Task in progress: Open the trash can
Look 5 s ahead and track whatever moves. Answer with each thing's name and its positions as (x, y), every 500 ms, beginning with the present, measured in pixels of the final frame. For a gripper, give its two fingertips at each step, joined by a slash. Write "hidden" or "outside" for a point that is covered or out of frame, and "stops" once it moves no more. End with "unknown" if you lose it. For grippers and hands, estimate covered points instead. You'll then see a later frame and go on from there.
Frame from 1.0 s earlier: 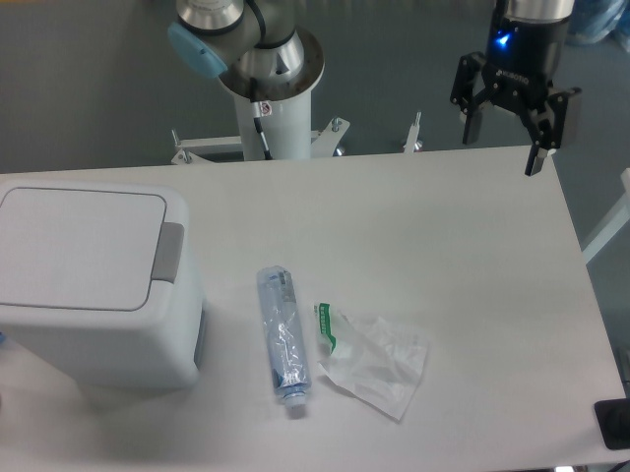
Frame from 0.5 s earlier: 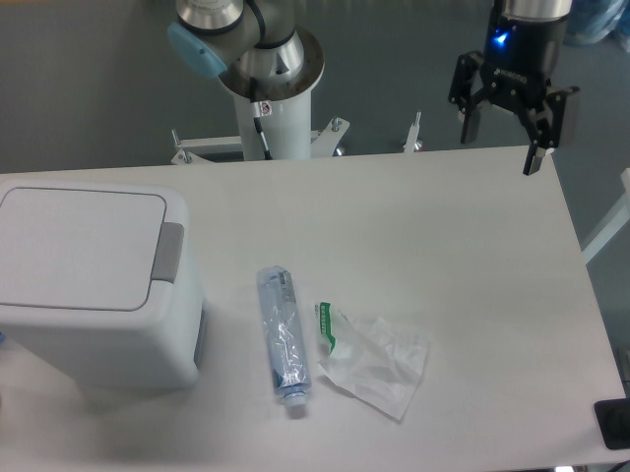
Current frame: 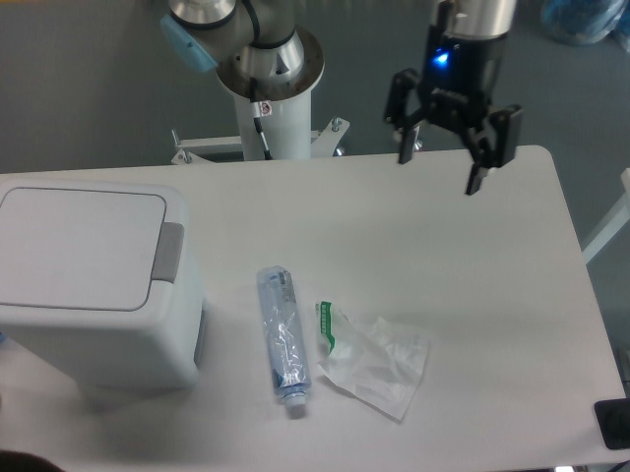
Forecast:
gripper: (480, 184)/(416, 157) (377, 217)/(307, 194) (307, 249)/(229, 238) (275, 271)/(198, 259) (262, 277)/(188, 264) (255, 278)/(182, 264) (254, 279)/(181, 265) (255, 280)/(182, 267) stops

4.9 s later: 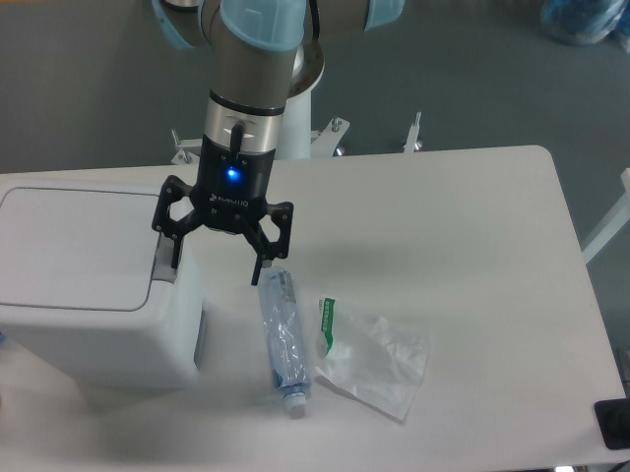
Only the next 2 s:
white trash can lid: (79, 248) (79, 248) (6, 205) (2, 224) (2, 224)
gripper: (257, 283)/(184, 270) (257, 285)/(185, 271) (257, 285)/(185, 271) (258, 281)/(180, 266) (363, 269)/(283, 266)

